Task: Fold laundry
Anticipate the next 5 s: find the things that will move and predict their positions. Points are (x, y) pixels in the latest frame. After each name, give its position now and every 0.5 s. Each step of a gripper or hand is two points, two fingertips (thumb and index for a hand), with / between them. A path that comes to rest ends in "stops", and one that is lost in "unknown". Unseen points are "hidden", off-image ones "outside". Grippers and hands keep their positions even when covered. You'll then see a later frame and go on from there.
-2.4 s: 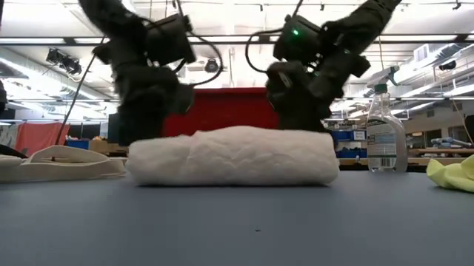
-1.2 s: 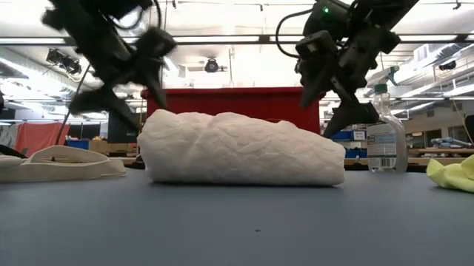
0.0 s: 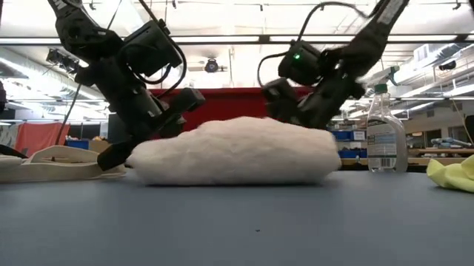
white towel: (236, 152) (221, 138) (292, 74) (401, 36) (463, 50) (464, 94) (462, 103) (459, 112) (460, 145) (461, 158) (461, 158)
robot's left gripper: (177, 180)/(191, 171) (200, 161)/(201, 160) (235, 69)/(236, 68) (371, 6)/(372, 3) outside outside outside outside (346, 27)/outside (249, 39)/(258, 30) (226, 101)/(232, 94)
robot's right gripper: (263, 149)/(289, 179) (252, 156)/(255, 161) (318, 61)/(321, 67) outside outside outside outside outside outside outside/(411, 11) (306, 37)/(314, 47)

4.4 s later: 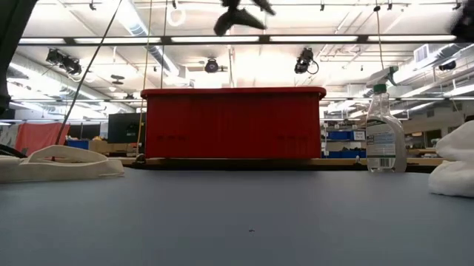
dark gray pants: hidden hidden hidden hidden hidden hidden hidden (224, 53) (243, 15) (211, 148) (207, 157)
human hand: outside outside outside outside (52, 68)/(19, 70) (71, 103)/(30, 122) outside outside outside outside outside
robot's left gripper: (264, 30)/(273, 17) (221, 89)/(228, 83) (238, 111)/(244, 103) (222, 121)/(230, 116) (207, 146)/(217, 145) (214, 152)/(214, 152) (222, 48)/(222, 48) outside outside (238, 25)/(239, 23) (208, 93)/(217, 87)
robot's right gripper: outside/(473, 25) (320, 35)/(327, 45) (274, 81)/(283, 87) (265, 116)/(275, 120) (265, 109)/(274, 114) (267, 109)/(276, 114) (267, 106)/(275, 112) (273, 49)/(277, 55) (302, 15)/(304, 24) (307, 71)/(311, 80) (279, 126)/(285, 132)

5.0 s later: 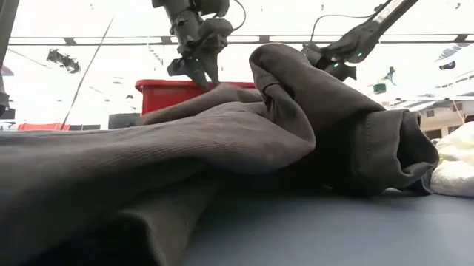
dark gray pants: (207, 157) (207, 157) (207, 157) (207, 157) (206, 159) (189, 151) (189, 150) (199, 176) (226, 171) (227, 173) (267, 171)
robot's left gripper: (208, 93)/(217, 87) (189, 109)/(197, 104) (208, 97)/(208, 89) (201, 130)/(200, 121) (206, 118)/(206, 108) (251, 41)/(246, 33) (263, 42)/(257, 36) (191, 94)/(191, 94) (147, 121)/(149, 120) (188, 82)/(194, 78) (165, 77)/(167, 73)
robot's right gripper: (279, 126)/(285, 132) (262, 98)/(267, 105) (277, 109)/(285, 123) (261, 134)/(277, 154) (250, 76)/(250, 77) (264, 33)/(264, 33) (265, 20)/(265, 20) (278, 62)/(281, 64) (272, 71)/(273, 80) (191, 88)/(194, 98) (251, 183)/(254, 184)

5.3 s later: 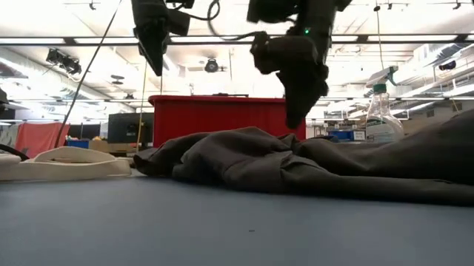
dark gray pants: (326, 163) (317, 147) (309, 131) (308, 125) (319, 134) (330, 142) (330, 142) (334, 141) (337, 141) (336, 140) (296, 129)
robot's left gripper: (159, 77)/(159, 73) (167, 75)/(164, 72) (164, 76)/(161, 73) (143, 72)/(138, 66) (174, 60)/(172, 52) (175, 104)/(168, 96) (190, 148)/(167, 157) (220, 129)/(198, 141) (221, 136)/(221, 137) (214, 142)/(214, 142) (207, 58)/(207, 58)
robot's right gripper: (294, 128)/(297, 129) (186, 99)/(201, 108) (227, 188)/(238, 185) outside (311, 79)/(311, 82) (314, 91)/(317, 99) (304, 72)/(306, 80) (295, 65)/(298, 75) (289, 78)/(283, 86) (290, 124)/(282, 131) (307, 74)/(307, 74)

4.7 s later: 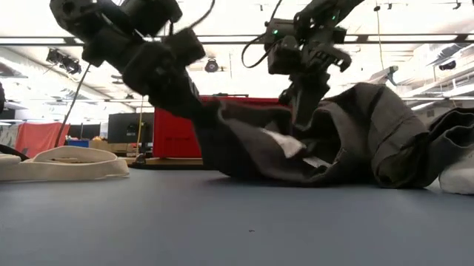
dark gray pants: (335, 140) (270, 122) (246, 133) (244, 134) (244, 136) (263, 117) (281, 98) (300, 96) (299, 88) (302, 97) (304, 104)
robot's left gripper: (216, 125)/(216, 125) (186, 30)/(186, 30) (160, 63)/(160, 63) (156, 68)/(156, 67) (152, 77)/(152, 77) outside outside outside outside outside outside
robot's right gripper: (299, 121)/(298, 122) (312, 25)/(312, 25) (287, 47)/(285, 53) (248, 127)/(248, 139) (243, 105)/(243, 106) outside outside outside outside outside outside

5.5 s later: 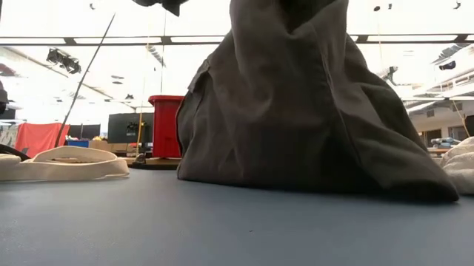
dark gray pants: (305, 109) (304, 110) (298, 117) (302, 120) (307, 127) (300, 140) (248, 146) (234, 146) (220, 146) (209, 141) (203, 129)
robot's left gripper: outside outside outside outside (279, 28)/(279, 23) (222, 55)/(222, 54) (153, 85)/(153, 85) (150, 92)/(150, 91) (144, 96)/(144, 95) (150, 95)/(150, 95) (155, 93)/(155, 93)
robot's right gripper: outside outside outside outside (366, 32)/(358, 46) (438, 103)/(420, 115) (399, 110)/(397, 118) (353, 129)/(360, 143) (351, 145)/(359, 159) (335, 136)/(337, 154) (296, 62)/(295, 64)

